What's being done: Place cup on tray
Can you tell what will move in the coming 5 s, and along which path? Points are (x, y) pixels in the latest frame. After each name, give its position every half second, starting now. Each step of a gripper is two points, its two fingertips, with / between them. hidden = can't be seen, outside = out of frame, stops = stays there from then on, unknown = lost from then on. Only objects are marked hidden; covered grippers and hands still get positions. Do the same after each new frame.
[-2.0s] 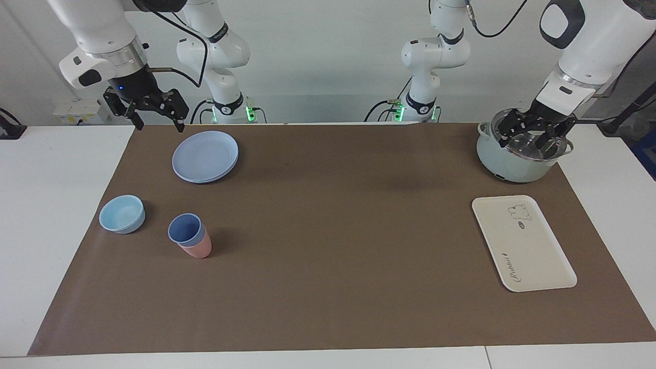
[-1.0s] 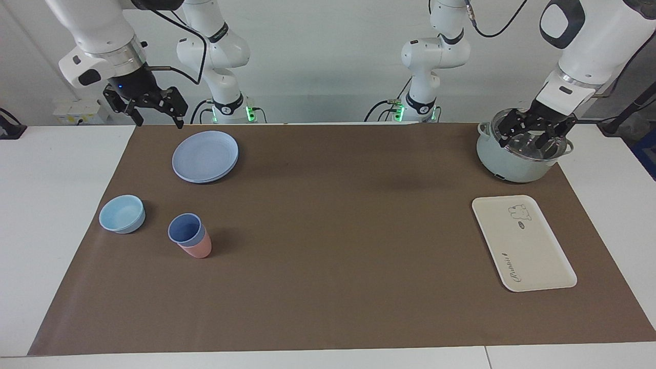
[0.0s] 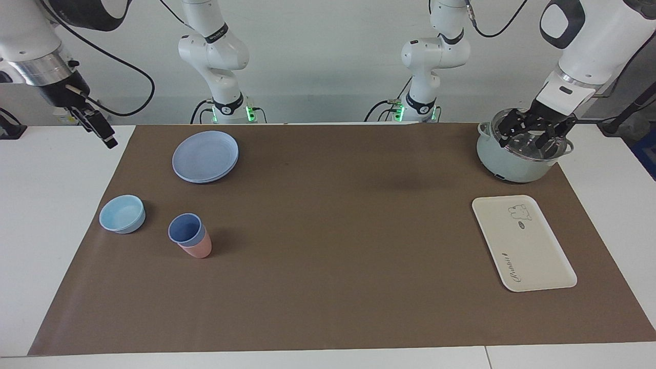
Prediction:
blue cup: (189, 234) (189, 234) (189, 234) (189, 234) (189, 234) (189, 234) (190, 234) (192, 233) (194, 232) (228, 195) (297, 171)
pink cup: (194, 241) (194, 241) (194, 241) (194, 241) (194, 241) (194, 241) (195, 241) (197, 240) (199, 240) (232, 206) (296, 183)
robot's right gripper: (92, 130)/(112, 145) (84, 150)/(90, 167) (103, 194)/(98, 217) (123, 224)/(117, 249) (150, 232)/(147, 258) (169, 233)/(166, 259) (186, 235)/(183, 261) (197, 233)/(193, 259) (207, 235)/(205, 256) (234, 203)/(235, 224) (294, 180)/(297, 201)

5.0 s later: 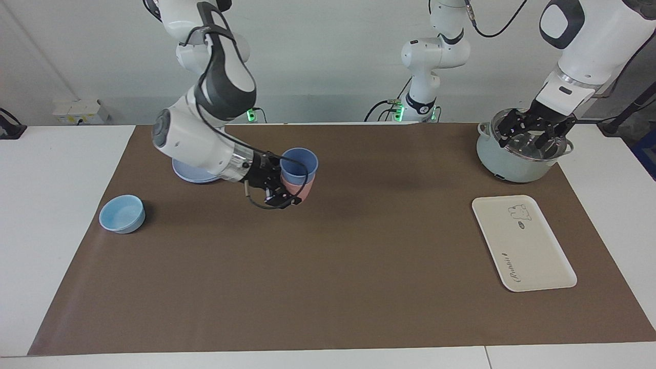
blue cup: (298, 170) (340, 159) (360, 150) (362, 148) (363, 148) (362, 149) (368, 139) (413, 137) (484, 165) (521, 195) (521, 219)
pink cup: (297, 182) (336, 172) (354, 164) (356, 163) (356, 162) (356, 164) (356, 161) (329, 165) (277, 188) (229, 213) (201, 230)
robot's left gripper: (503, 144)/(537, 145) (504, 145)/(538, 146) (463, 147)/(492, 141) (411, 145)/(434, 138) (374, 138)/(396, 134) (374, 150)/(379, 149) (383, 138)/(384, 138) (426, 131)/(428, 131) (514, 160)/(515, 160) (550, 198)/(551, 198) (534, 216)/(536, 216)
robot's right gripper: (296, 180)/(299, 201) (336, 168)/(337, 190) (348, 161)/(350, 183) (352, 159)/(354, 180) (351, 159)/(353, 181) (349, 160)/(351, 182) (349, 158)/(351, 180) (324, 163)/(323, 186) (279, 184)/(274, 208) (232, 212)/(223, 235) (212, 227)/(205, 249)

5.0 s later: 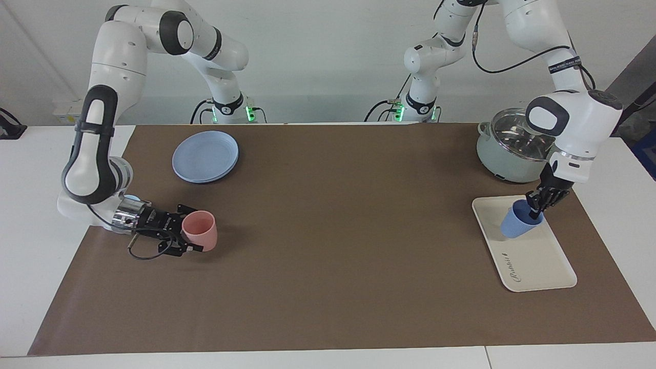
robot's left gripper: (534, 216)/(535, 216) (524, 217)/(535, 215) (518, 188)/(550, 188) (481, 159)/(514, 162) (465, 147)/(499, 148) (497, 119)/(533, 118) (491, 127)/(526, 127) (491, 127)/(526, 127) (490, 128)/(525, 129) stops
robot's right gripper: (212, 228)/(204, 249) (210, 238)/(203, 259) (209, 238)/(202, 263) (191, 231)/(187, 255) (154, 229)/(156, 250) (149, 207)/(168, 221) (174, 180)/(204, 186) (166, 144)/(200, 146) (147, 138)/(185, 142) (148, 139)/(185, 143) (146, 131)/(183, 136)

